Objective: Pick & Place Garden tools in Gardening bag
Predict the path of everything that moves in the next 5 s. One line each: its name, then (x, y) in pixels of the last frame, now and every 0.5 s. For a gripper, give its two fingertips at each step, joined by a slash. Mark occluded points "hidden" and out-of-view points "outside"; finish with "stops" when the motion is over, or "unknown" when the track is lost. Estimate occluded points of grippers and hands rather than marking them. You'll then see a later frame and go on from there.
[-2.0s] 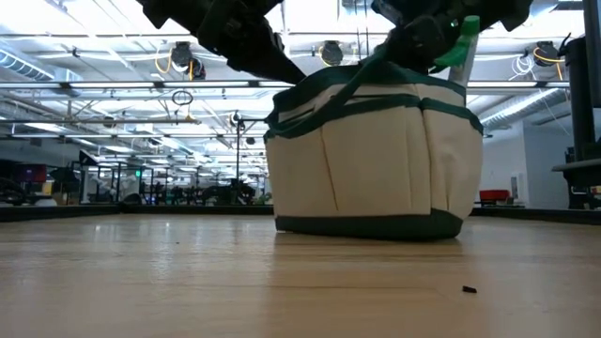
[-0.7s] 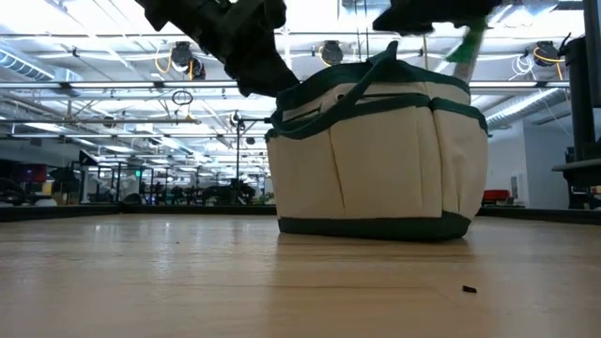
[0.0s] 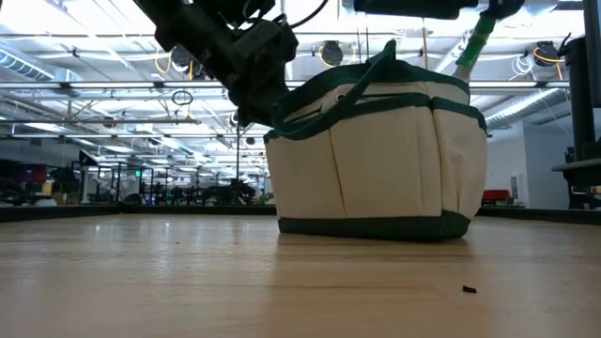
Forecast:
beige and green gardening bag: (377, 152) (345, 159) (322, 163) (316, 162) stops
spray bottle with green nozzle: (445, 115) (402, 129) (374, 137) (368, 138) stops
robot's left gripper: (303, 132)/(306, 126) (290, 129)/(290, 129) (265, 142)/(265, 142) (258, 127)/(264, 124) (212, 33)/(213, 29) (161, 46)/(161, 46) (134, 50)/(133, 49) (141, 75)/(140, 74) (147, 91)/(147, 90) (146, 87)/(145, 86) (141, 80)/(139, 79)
robot's right gripper: (370, 2)/(359, 1) (368, 18)/(359, 16) (369, 23)/(360, 22) (382, 37)/(371, 40) outside (439, 16)/(430, 23) (468, 25)/(457, 34) (469, 57)/(460, 63) (465, 72)/(458, 77) (464, 76)/(458, 81) (464, 77)/(458, 82)

